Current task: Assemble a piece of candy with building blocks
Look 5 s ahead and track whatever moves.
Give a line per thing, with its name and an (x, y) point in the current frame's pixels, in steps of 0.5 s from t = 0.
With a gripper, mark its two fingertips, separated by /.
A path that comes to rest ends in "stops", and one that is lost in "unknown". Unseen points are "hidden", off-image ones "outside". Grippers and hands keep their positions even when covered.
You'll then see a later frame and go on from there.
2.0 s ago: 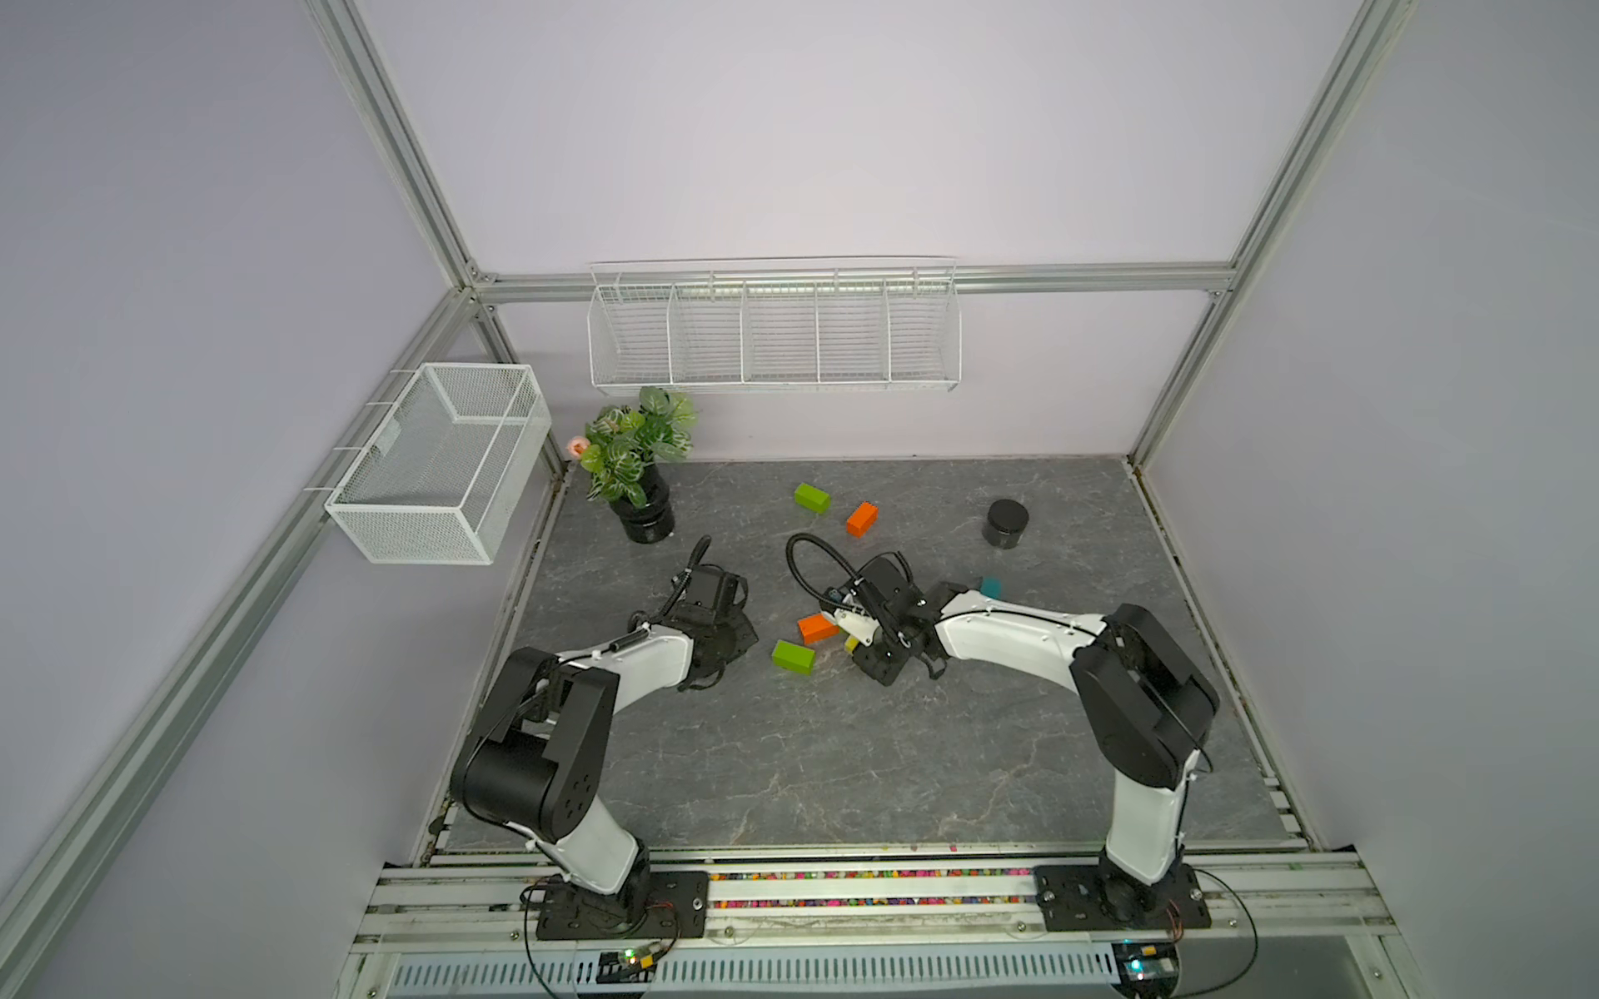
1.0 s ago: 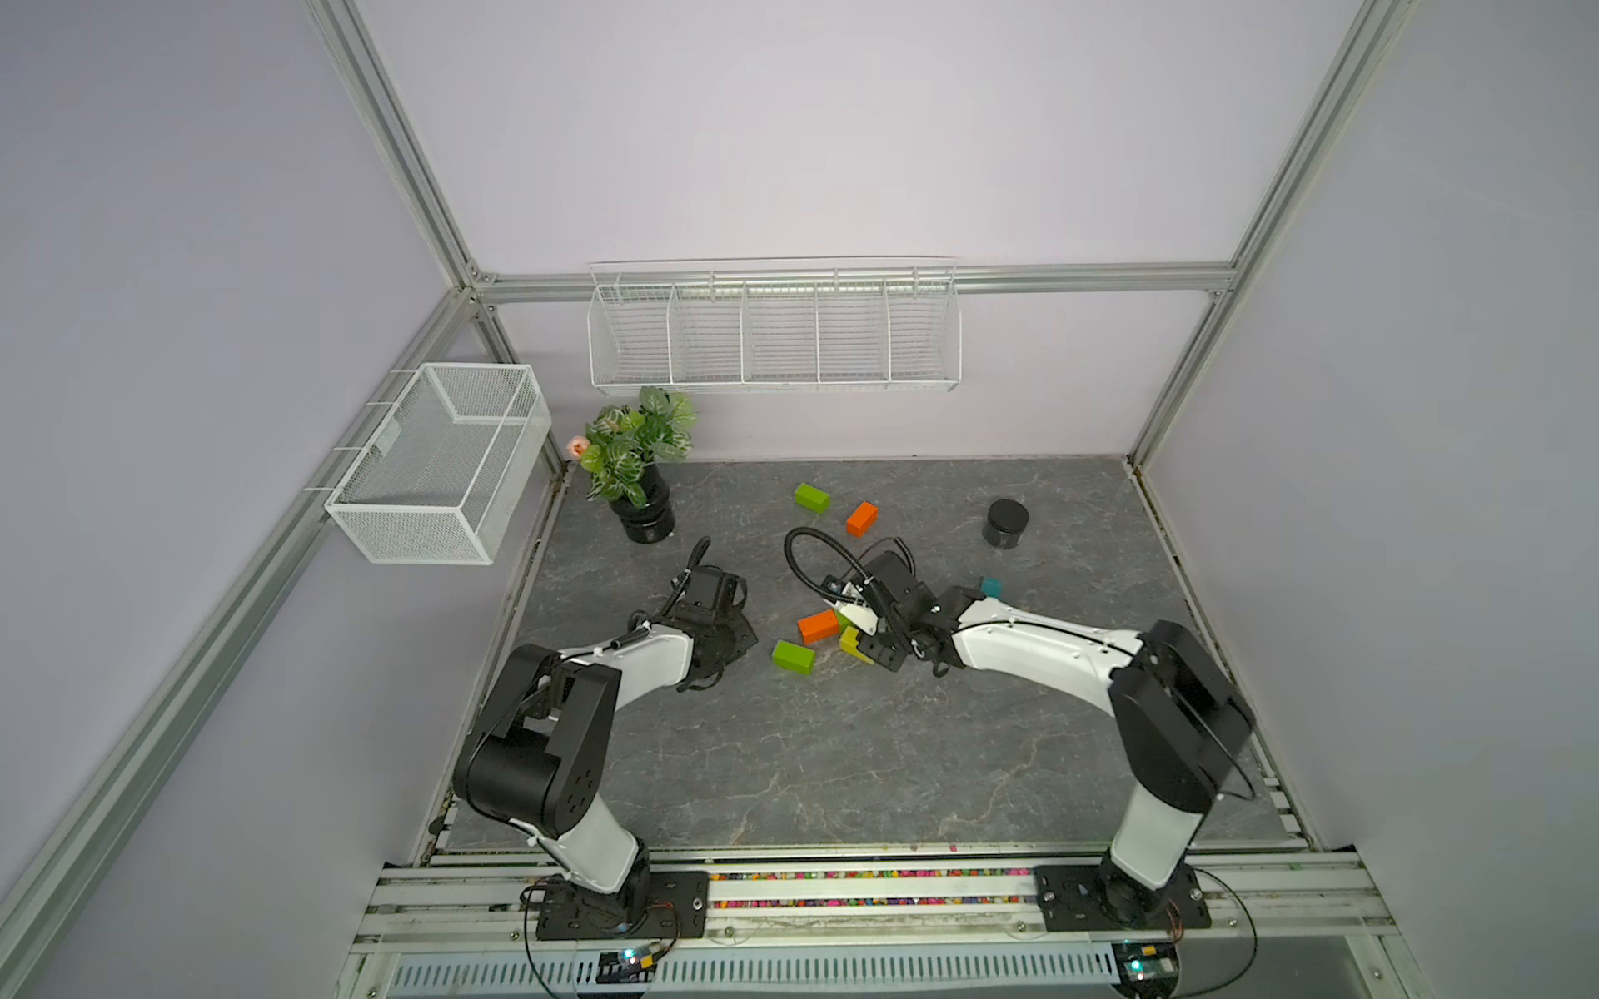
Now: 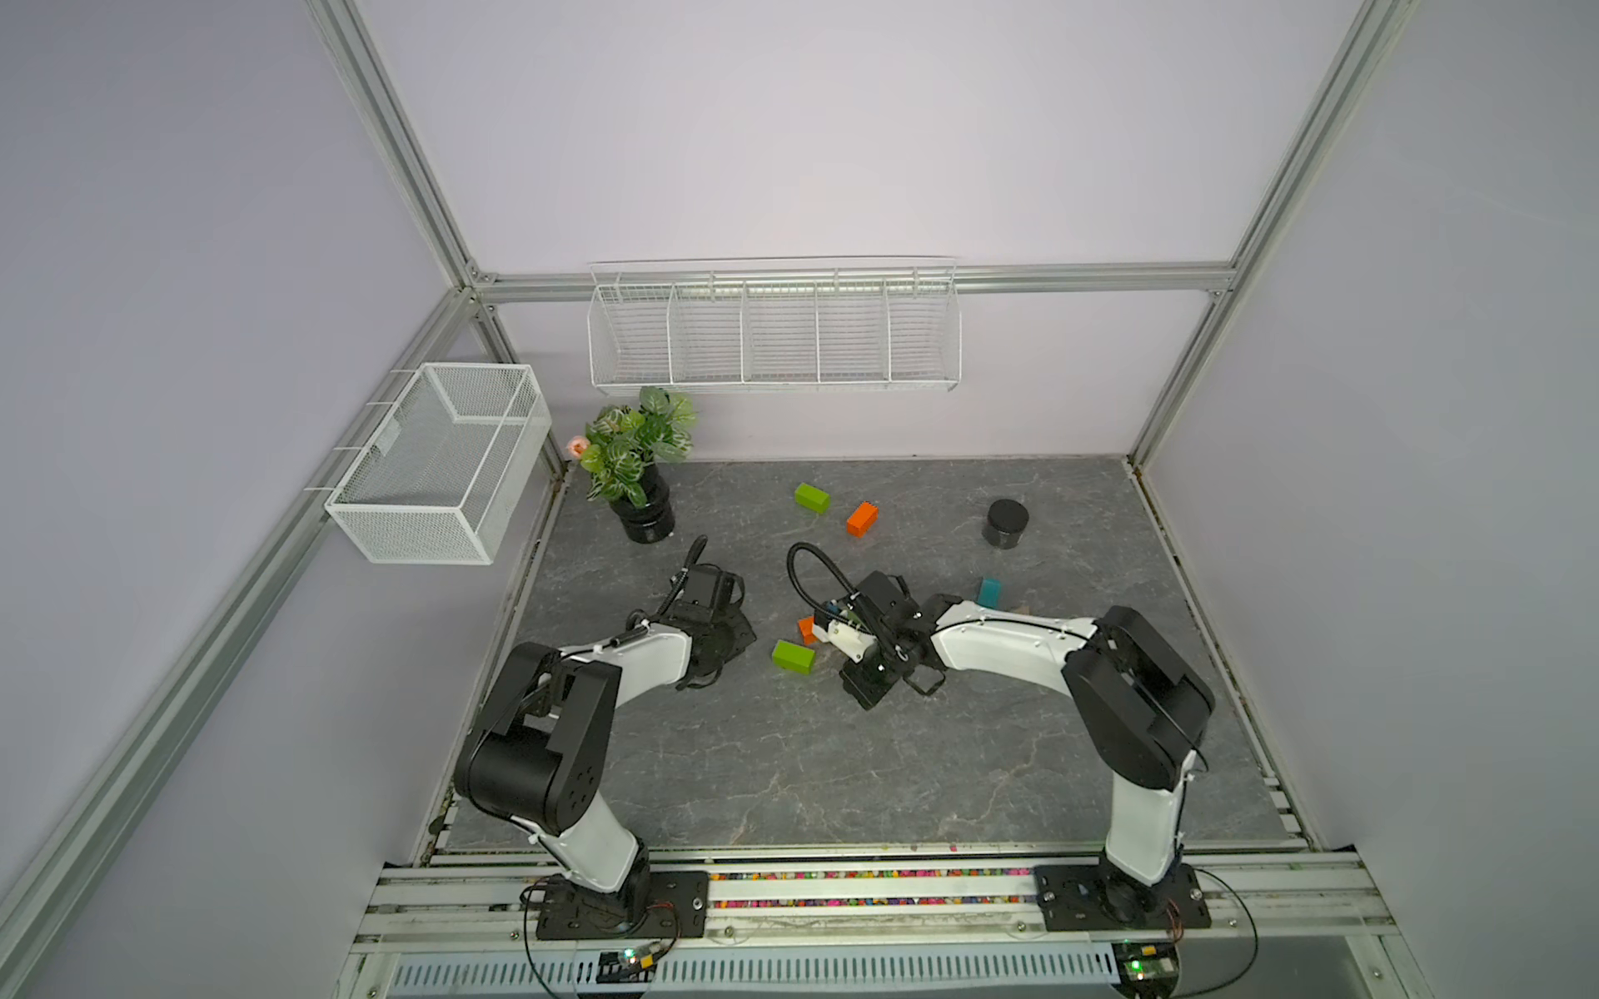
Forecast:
robot's left gripper: (734, 639)/(735, 638) (736, 634)/(737, 633) (737, 633)/(738, 632) (738, 630)/(740, 629) (730, 644)/(732, 643) (760, 626)/(761, 625) (768, 638)/(770, 637) (770, 642)/(772, 642) (783, 648)/(785, 647) stops
robot's right gripper: (847, 689)/(848, 688) (865, 670)/(867, 668) (865, 649)/(867, 648) (869, 650)/(871, 648) (862, 624)/(866, 621) (850, 650)/(853, 647) (815, 671)/(817, 668) (806, 682)/(808, 679) (806, 680)/(808, 678) (816, 676)/(818, 675) (827, 662)/(828, 661)

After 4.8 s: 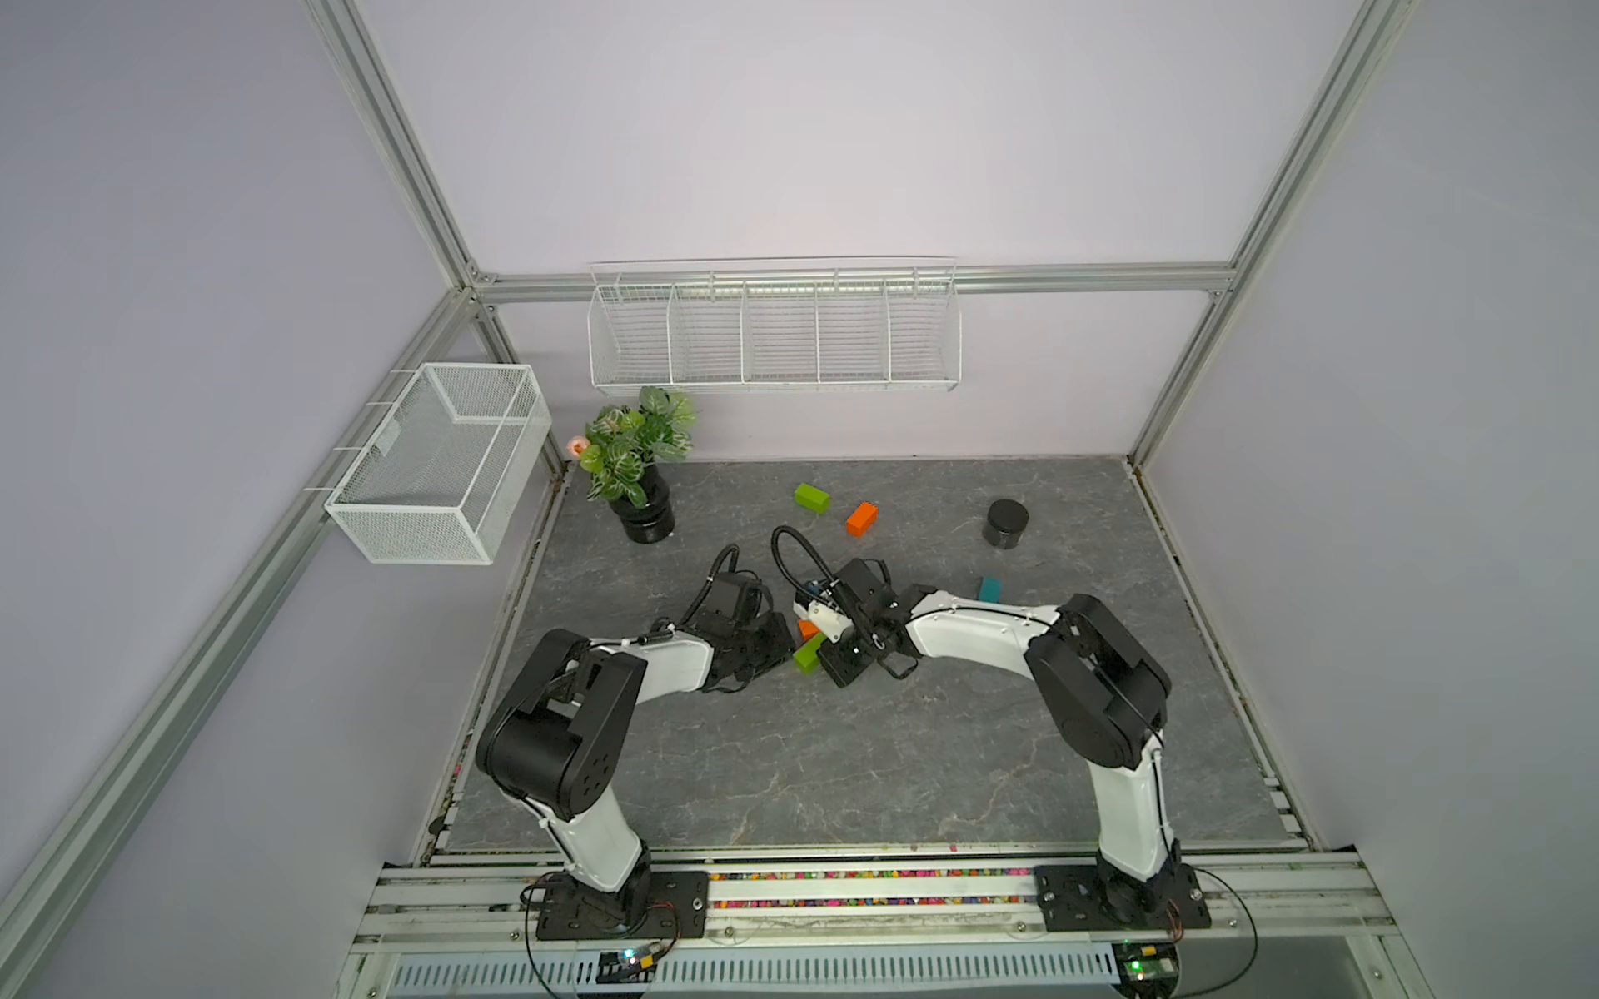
robot's left gripper: (791, 648)/(793, 647) (776, 651)/(777, 650) (763, 678)/(765, 677) (793, 660)/(794, 659) (797, 653)/(799, 652) (787, 664)/(789, 663) (807, 669)/(808, 668) (829, 664)/(831, 663) (835, 659)/(836, 659) (824, 673)/(826, 673) (759, 648)/(761, 647)
robot's right gripper: (824, 665)/(826, 663) (827, 663)/(829, 661) (830, 665)/(835, 660) (854, 618)/(864, 610) (887, 617)/(897, 612) (892, 624)/(900, 620) (878, 623)/(886, 619) (876, 622)/(883, 619) (875, 623)/(883, 619) (882, 619)/(890, 615) (873, 606)/(882, 603)

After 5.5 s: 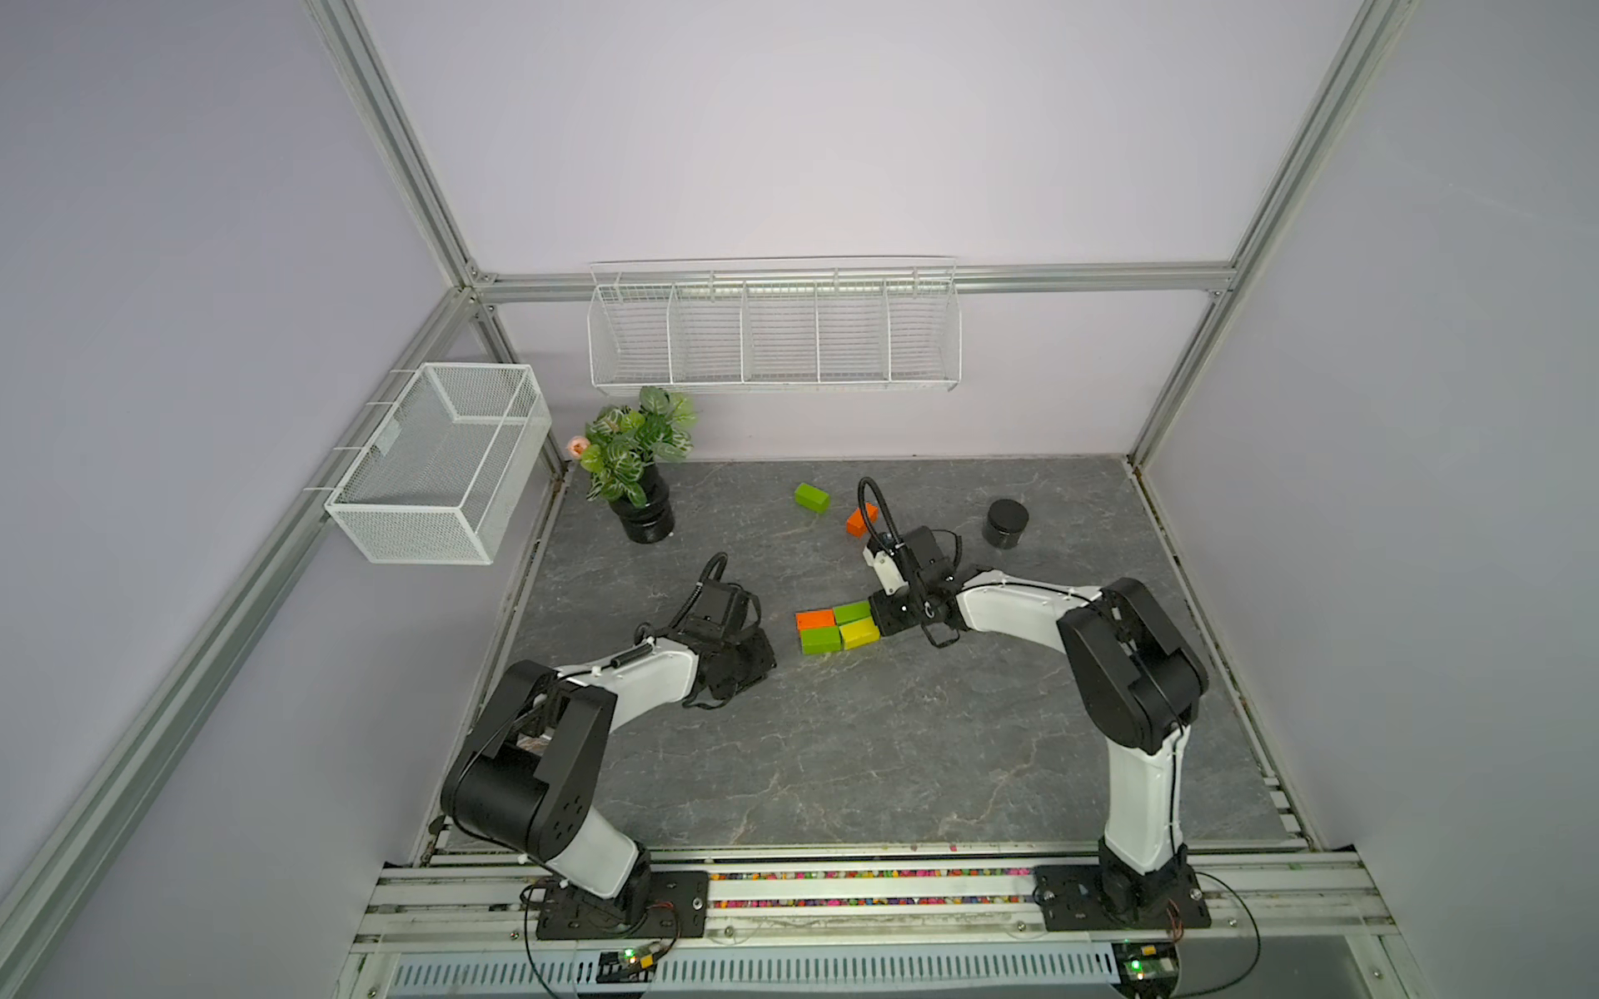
robot's left gripper: (765, 668)/(767, 667) (773, 662)/(774, 661) (780, 651)/(782, 650) (783, 648)/(784, 647) (785, 645)/(787, 645) (788, 642)/(789, 641) (758, 653)/(760, 653) (708, 620)/(710, 619) (720, 627)/(722, 626) stops
robot's right gripper: (871, 614)/(879, 611) (866, 623)/(874, 620) (868, 622)/(876, 619) (874, 630)/(882, 627) (869, 635)/(877, 632) (869, 636)/(877, 633) (874, 632)/(888, 628) (863, 501)/(894, 497) (853, 496)/(884, 496) (839, 502)/(869, 505) (844, 513)/(873, 517)

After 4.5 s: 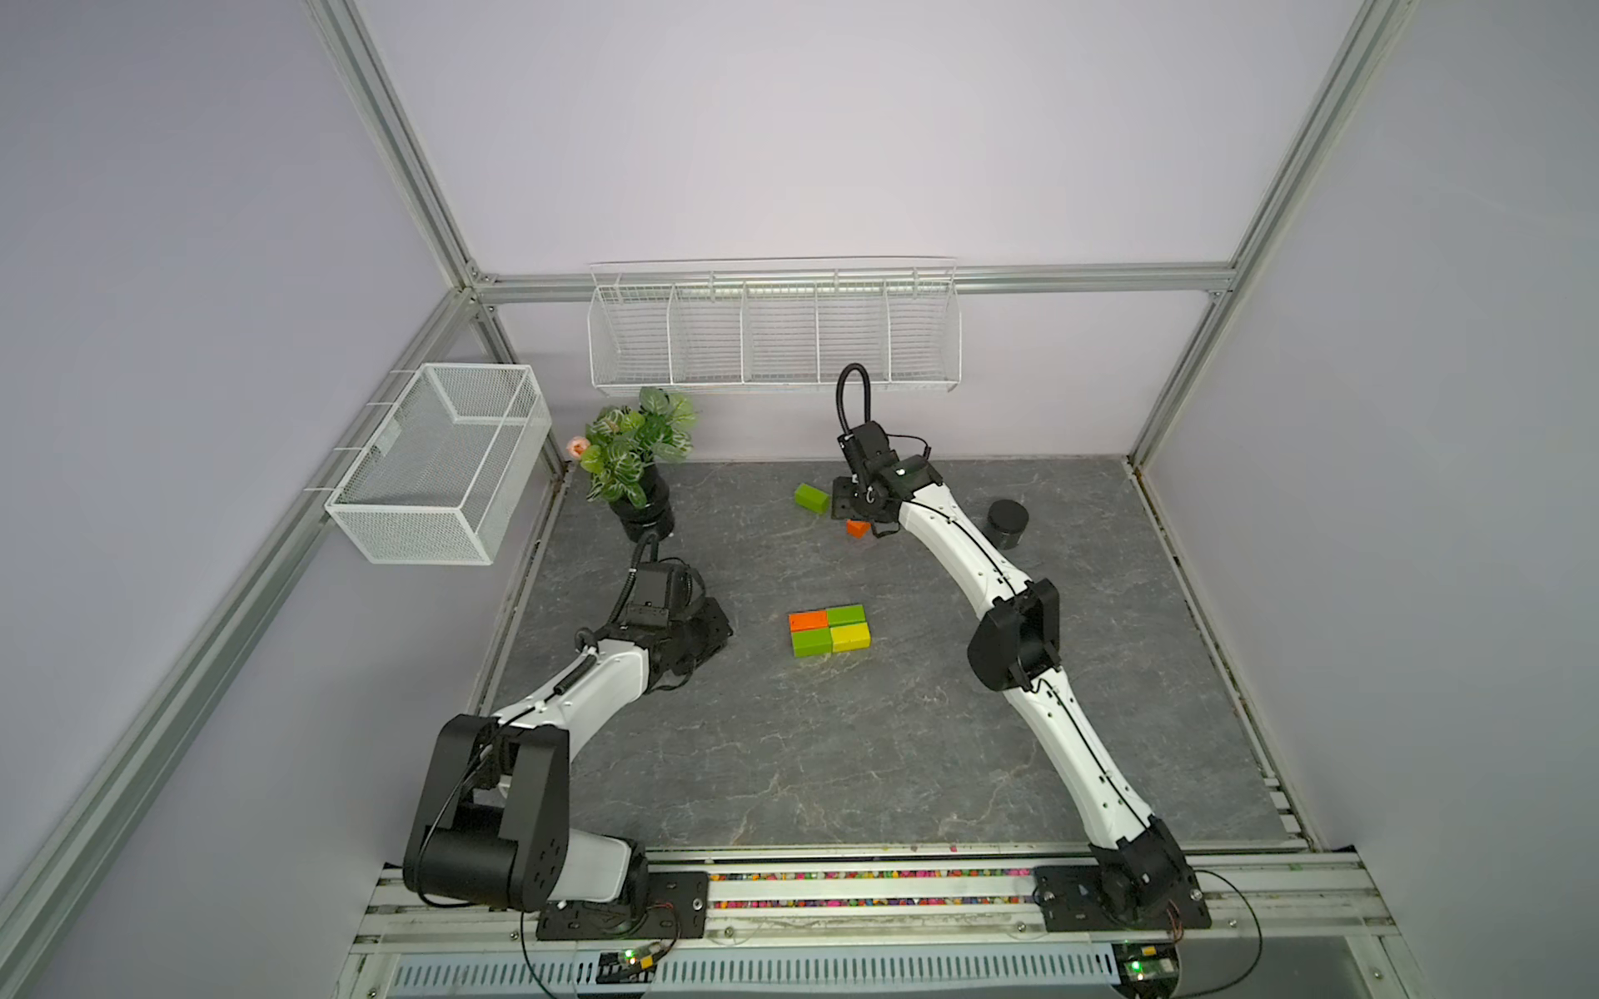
orange block: (862, 519) (862, 519) hidden hidden (919, 549) (898, 605) (872, 674) stops
robot's right gripper: (839, 502)/(869, 505) (844, 513)/(873, 517) (848, 522)/(876, 525) (867, 525)/(882, 526) (889, 567)/(906, 562) (889, 645)/(899, 634) (879, 690)/(885, 674) (872, 693)/(878, 677) (871, 680)/(879, 660) (875, 647)/(876, 645) (891, 678)/(892, 676)

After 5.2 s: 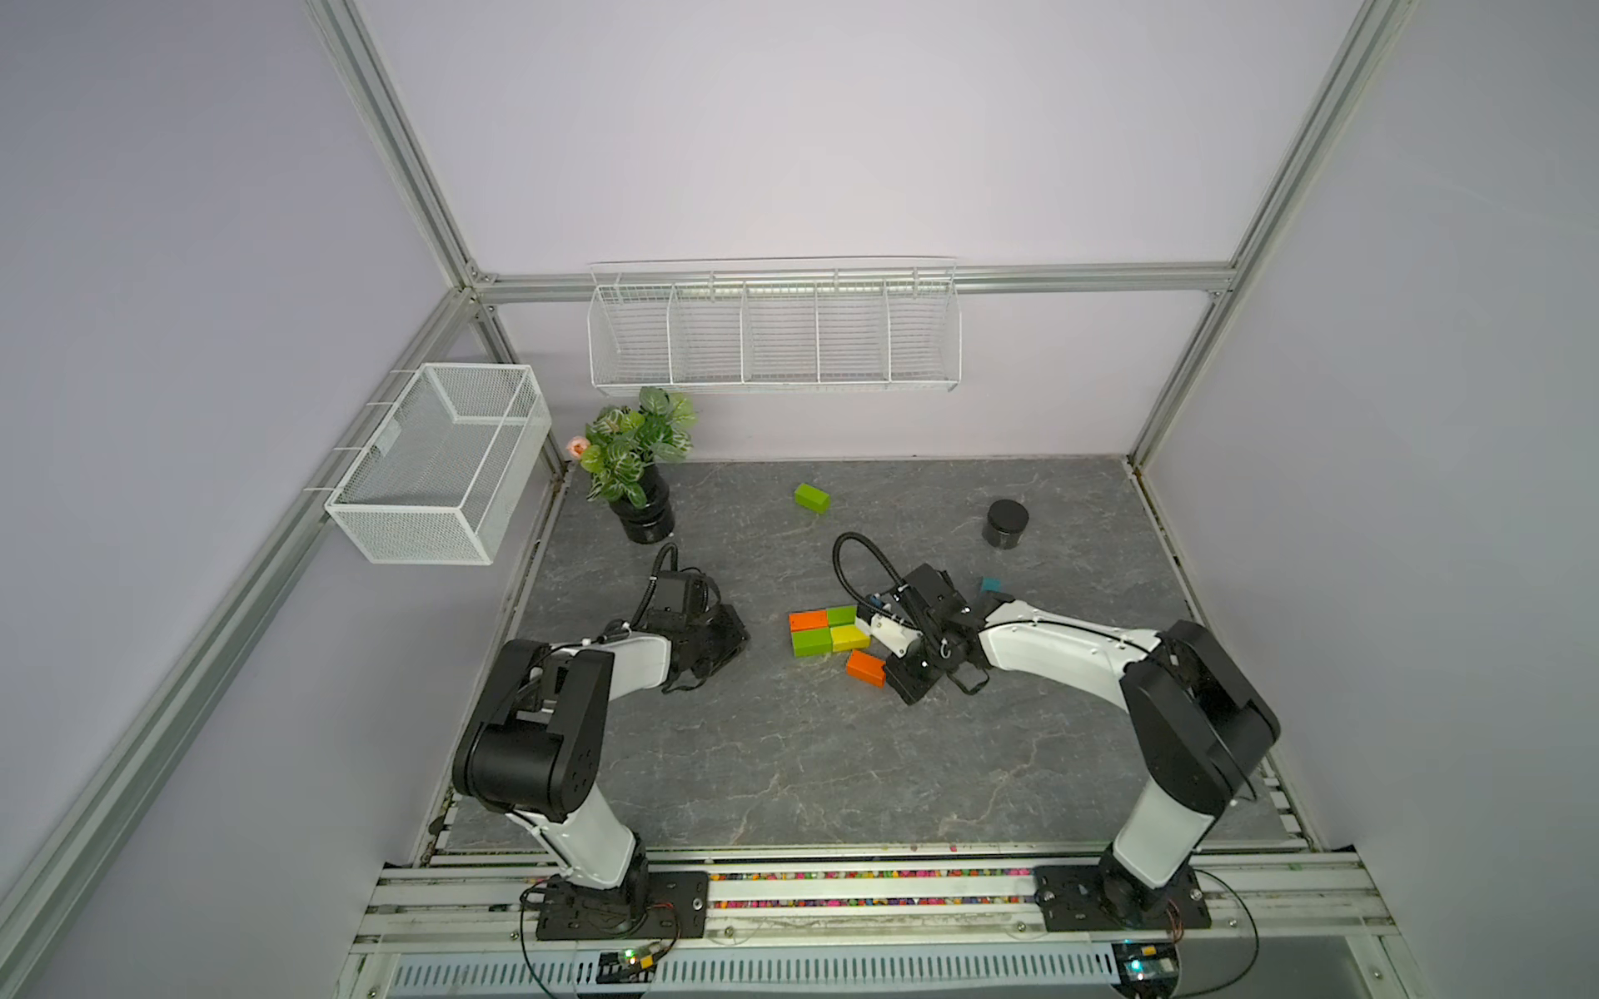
robot's left gripper: (746, 640)/(747, 639) (748, 638)/(749, 637) (750, 636)/(751, 635) (752, 634)/(754, 633) (755, 631)/(756, 630) (755, 631)/(756, 630) (755, 631)/(756, 630) (755, 631)/(756, 630) (723, 634)/(724, 633) (716, 550)/(736, 538) (754, 529)/(774, 514)
robot's right gripper: (889, 683)/(891, 681) (885, 673)/(887, 672) (881, 661)/(882, 659) (878, 646)/(879, 645) (889, 658)/(891, 657) (875, 681)/(877, 679) (870, 674)/(872, 673) (872, 668)/(873, 667) (884, 658)/(900, 645) (906, 661)/(925, 646) (907, 657)/(926, 643)

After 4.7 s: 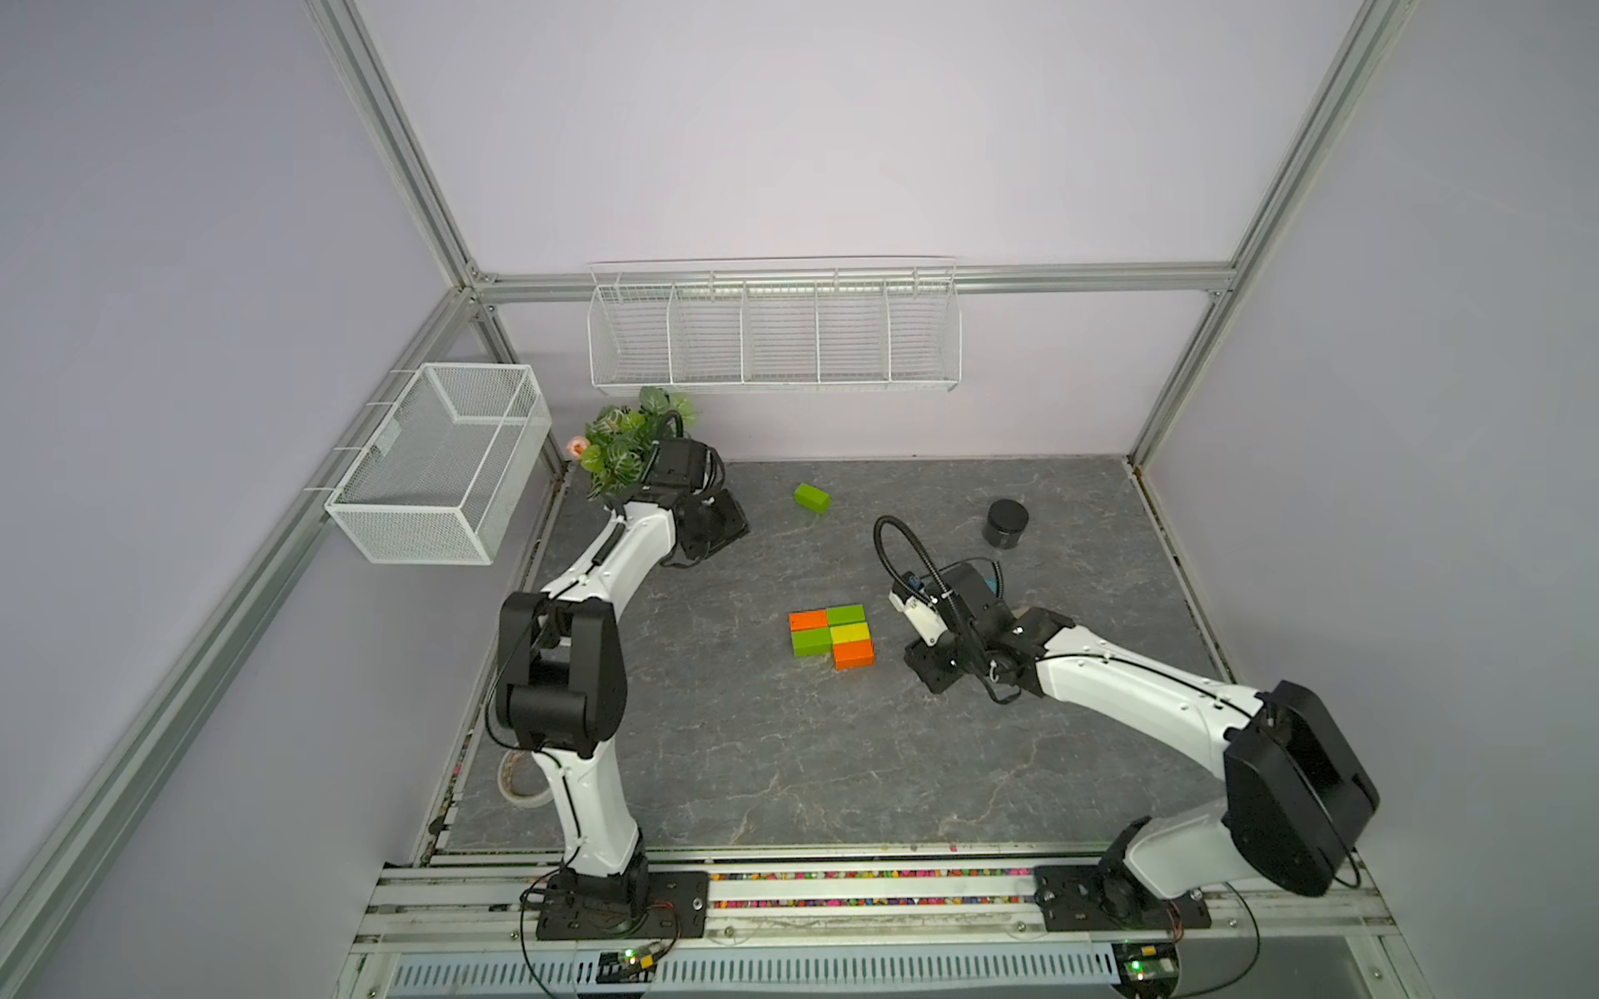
robot's left gripper: (730, 538)/(751, 525) (796, 509)/(815, 495) (796, 484)/(815, 469) (808, 479)/(819, 470) (823, 473)/(825, 472) (820, 469)/(821, 468) (815, 484)/(816, 483) (801, 524)/(802, 523) (786, 537)/(802, 528) (797, 475)/(818, 461) (802, 466)/(824, 453)

